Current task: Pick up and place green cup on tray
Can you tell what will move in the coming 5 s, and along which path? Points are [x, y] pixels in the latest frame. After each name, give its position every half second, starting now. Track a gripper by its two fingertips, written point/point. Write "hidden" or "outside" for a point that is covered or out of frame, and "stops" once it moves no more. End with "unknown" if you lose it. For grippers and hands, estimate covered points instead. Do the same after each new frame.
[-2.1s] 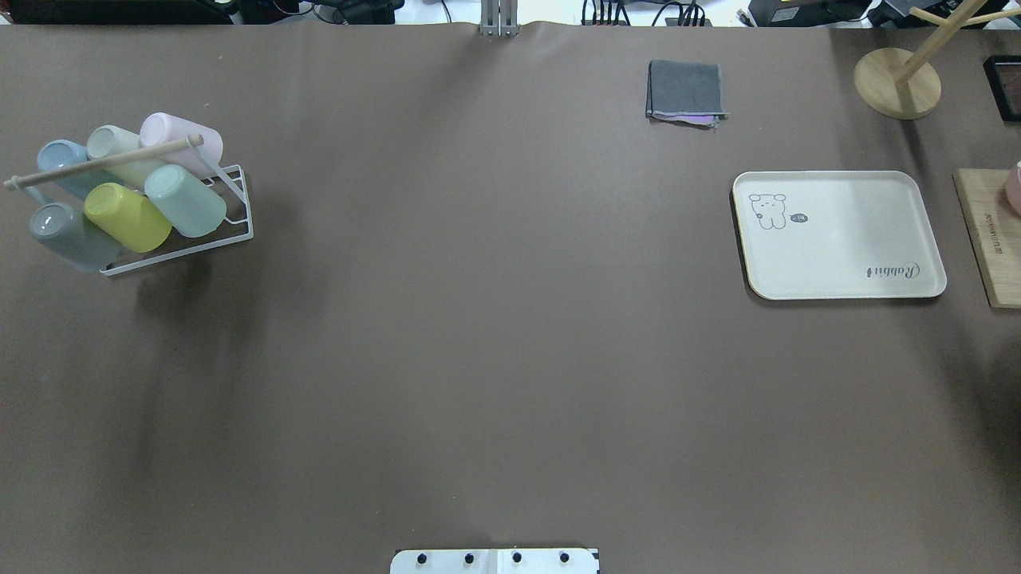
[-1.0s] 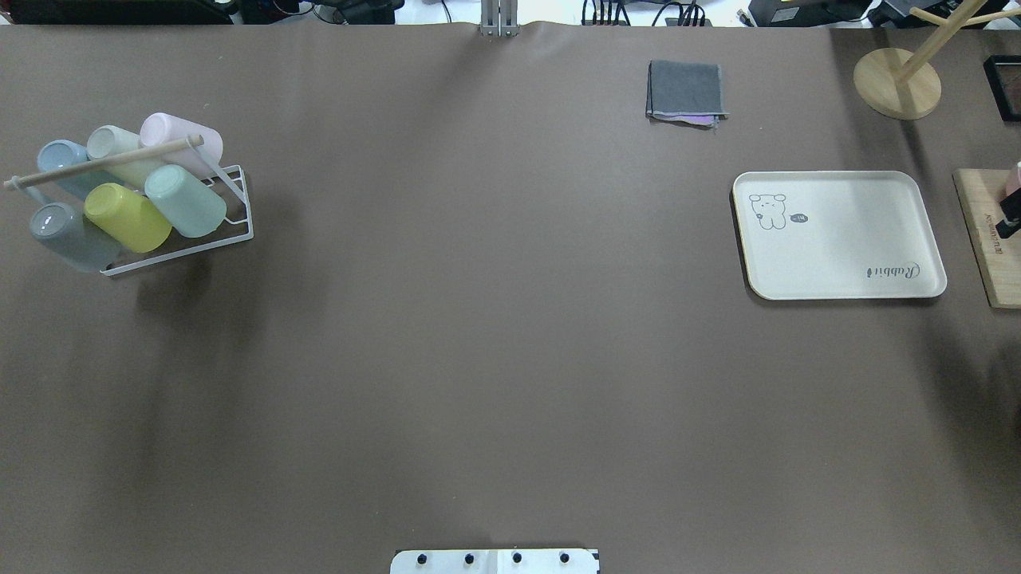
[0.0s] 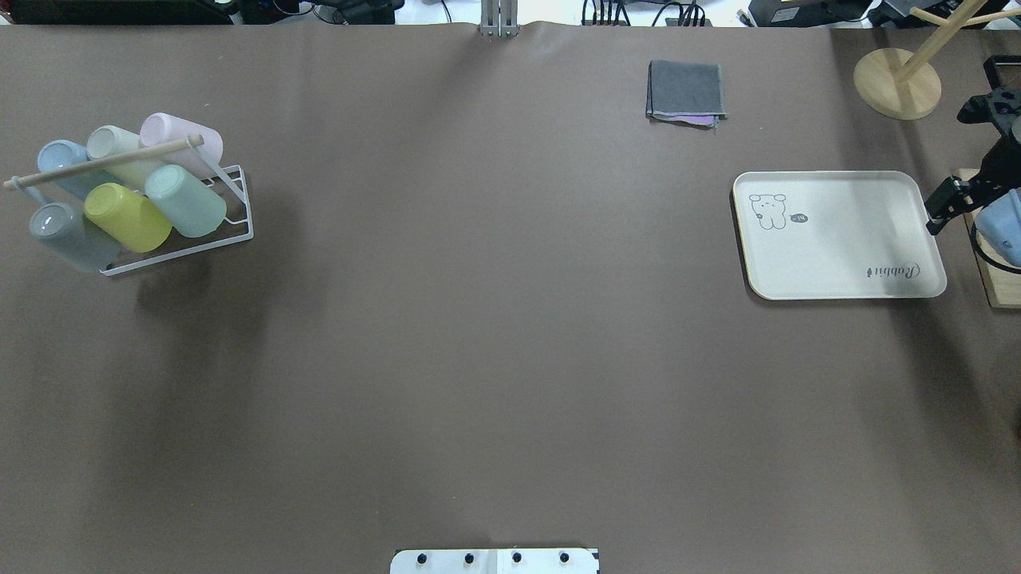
white rabbit tray: [839, 234] [839, 234] [839, 234] [839, 234] [841, 234] [846, 233] [849, 230] [841, 219] [811, 199] [765, 173] [718, 147]
robot's left gripper: outside outside outside/[42, 144] [103, 85]/[115, 165] [177, 124]/[148, 188] [201, 173]/[158, 222] [220, 208]/[171, 249] [226, 208]/[172, 242] [229, 199]/[169, 227] stops
robot's right gripper: [930, 233]/[986, 228] [925, 230]/[978, 228] [918, 236]/[965, 235] [917, 244]/[959, 243] [929, 250]/[948, 250] [935, 252]/[945, 252] [940, 246]/[944, 246] [937, 233]/[941, 233] [935, 211]/[938, 211] [923, 186]/[925, 186] [822, 166]/[825, 167]

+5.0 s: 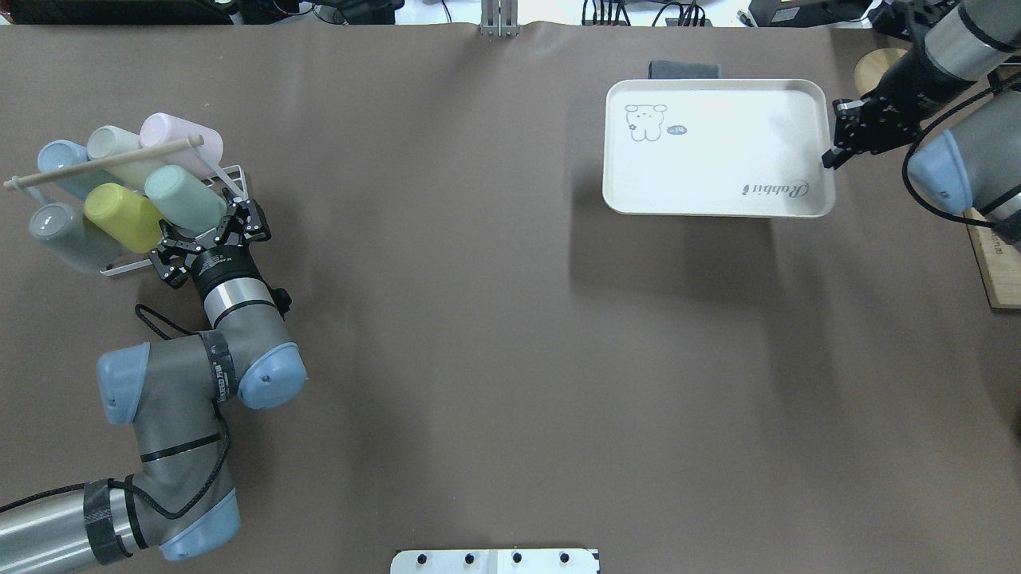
white rabbit tray: [719, 147] [607, 167] [524, 212] [456, 256] [445, 284] stops
green cup: [187, 201] [187, 195] [185, 193] [184, 193] [175, 185] [143, 169] [128, 122] [209, 90] [356, 146] [417, 204] [447, 250]
robot's left gripper: [225, 193]/[167, 221] [225, 184]/[166, 211] [221, 177]/[161, 203] [215, 176]/[159, 202] [201, 168]/[158, 188] [172, 152]/[126, 174] [144, 97]/[92, 122] [229, 63]/[201, 101] [345, 116]/[358, 164] [424, 198]/[448, 238] [446, 243]/[468, 277]
robot's right gripper: [824, 166]/[827, 167] [716, 185]/[719, 186] [615, 230]/[618, 230] [558, 269]/[561, 269] [545, 297]/[548, 297] [554, 260]/[592, 266] [653, 208]/[708, 207] [802, 239]/[856, 224] [951, 238]/[1007, 226] [1019, 240]/outside outside

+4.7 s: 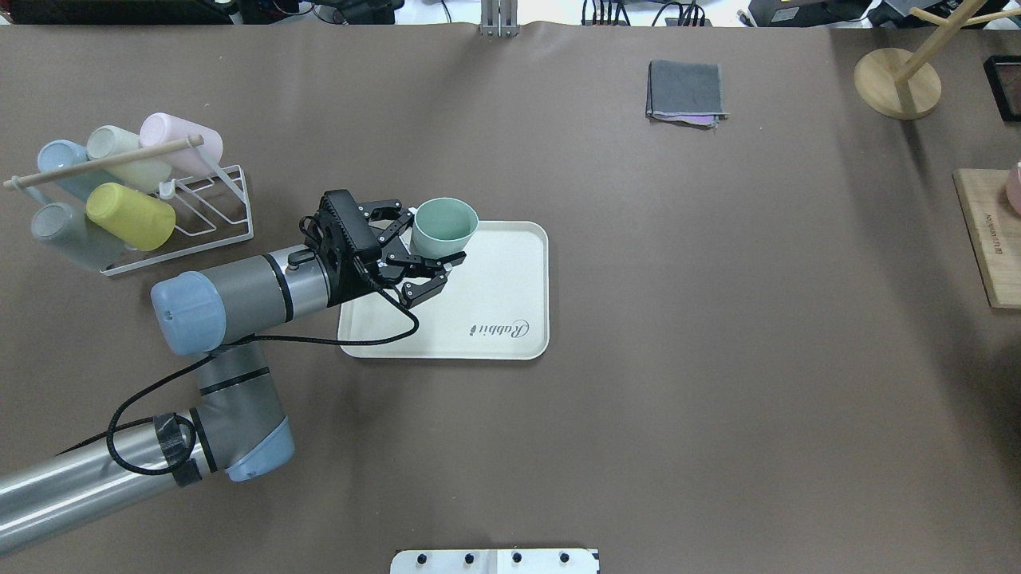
green cup: [442, 230] [451, 265] [461, 263] [459, 259] [458, 257] [457, 263] [454, 271] [450, 275] stops
robot's left gripper: [440, 218]/[463, 256] [450, 260]/[470, 293] [460, 256]/[482, 287] [455, 251]/[479, 281] [456, 250]/[479, 280] [450, 245]/[482, 287] [461, 236]/[495, 280] [477, 195]/[515, 241] [445, 67]/[499, 110] outside outside

